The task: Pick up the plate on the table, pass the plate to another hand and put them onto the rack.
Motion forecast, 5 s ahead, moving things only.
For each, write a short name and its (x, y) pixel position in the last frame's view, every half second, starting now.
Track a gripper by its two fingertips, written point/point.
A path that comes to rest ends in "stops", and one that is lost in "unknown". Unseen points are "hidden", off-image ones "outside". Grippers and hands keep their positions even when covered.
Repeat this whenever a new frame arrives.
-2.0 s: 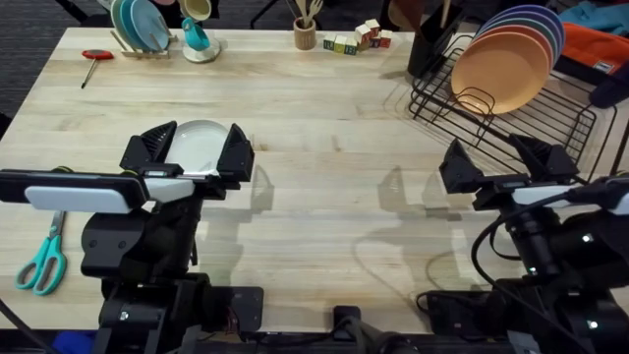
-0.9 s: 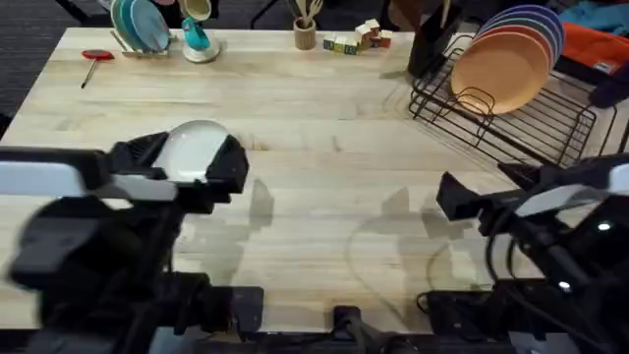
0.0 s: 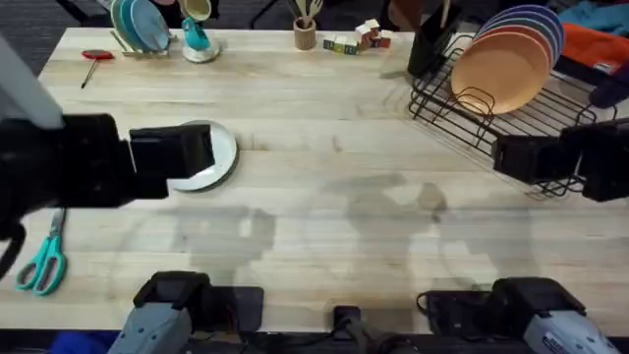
robot's left gripper: (114, 140)/(193, 138) (130, 138)/(203, 135) (146, 124)/(212, 122) (100, 122)/(163, 105) (63, 140)/(117, 108) (104, 155)/(146, 126) (122, 170)/(160, 143) (128, 173)/(163, 145) (131, 175)/(166, 148) (147, 167)/(187, 148) (167, 158)/(173, 155)
robot's right gripper: (499, 137)/(566, 128) (489, 134)/(550, 123) (469, 127)/(523, 120) (469, 117)/(524, 109) (469, 117)/(524, 109) (470, 110)/(526, 102) (471, 110)/(526, 102) (471, 108)/(527, 99) (476, 105)/(534, 96) (480, 105)/(540, 96) (481, 105)/(541, 96)

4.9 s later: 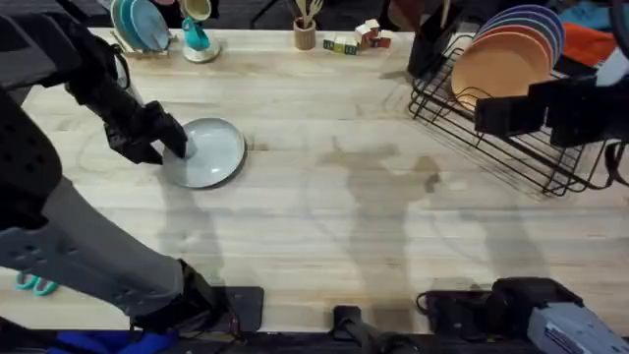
light grey plate: (203, 152) (199, 146) (191, 132) (197, 114) (229, 95) (265, 87) (292, 95) (306, 101) stops
robot's left gripper: (166, 159)/(177, 153) (165, 149)/(165, 149) (149, 130)/(149, 130) (143, 110)/(144, 110) (186, 84)/(186, 84) (223, 70)/(223, 70) (248, 75)/(248, 75) (260, 78)/(261, 78) stops
robot's right gripper: (481, 105)/(541, 96) (481, 105)/(541, 96) (482, 98)/(543, 89) (484, 88)/(547, 80) (469, 72)/(523, 68) (403, 68)/(442, 68) (358, 77)/(395, 75) (358, 75)/(395, 80) (363, 74)/(402, 79) (357, 86)/(395, 97) (349, 97)/(386, 110)

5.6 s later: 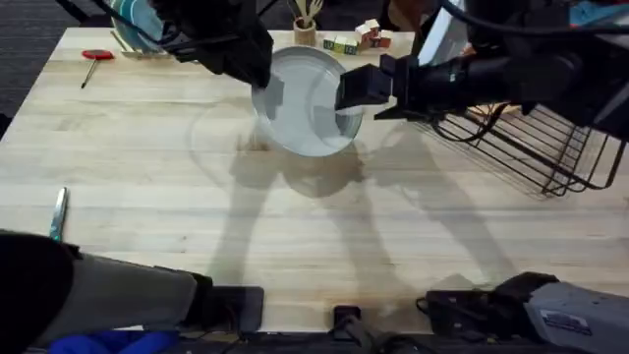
light grey plate: (307, 101) (307, 101) (304, 101) (323, 90) (378, 66) (433, 41) (511, 23) (549, 22) (543, 29) (524, 44) (510, 61)
robot's left gripper: (261, 78)/(261, 78) (261, 78)/(261, 78) (258, 78)/(258, 78) (244, 81)/(277, 75) (235, 83)/(290, 73) stops
robot's right gripper: (339, 99)/(376, 110) (348, 103)/(365, 108) (347, 105)/(348, 105) (347, 106)/(348, 106) (358, 99)/(358, 99) (472, 35)/(472, 35) outside outside outside (581, 15)/(581, 15) (555, 39)/(555, 39)

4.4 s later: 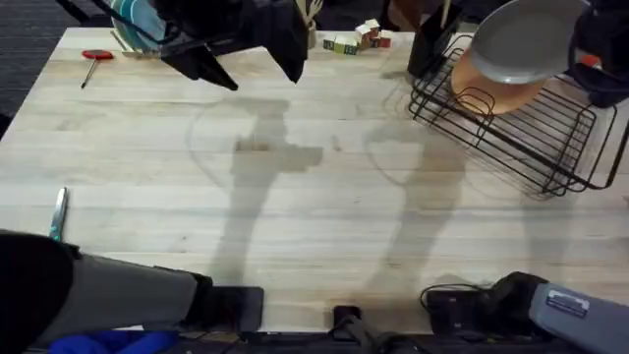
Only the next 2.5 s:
light grey plate: (528, 40) (511, 60) (504, 67) (499, 74) (494, 81) (489, 88)
robot's right gripper: (587, 10)/(587, 10) (558, 36)/(558, 36) (551, 44)/(551, 44) (542, 57)/(542, 57) (531, 70)/(546, 61) (530, 69)/(588, 32)

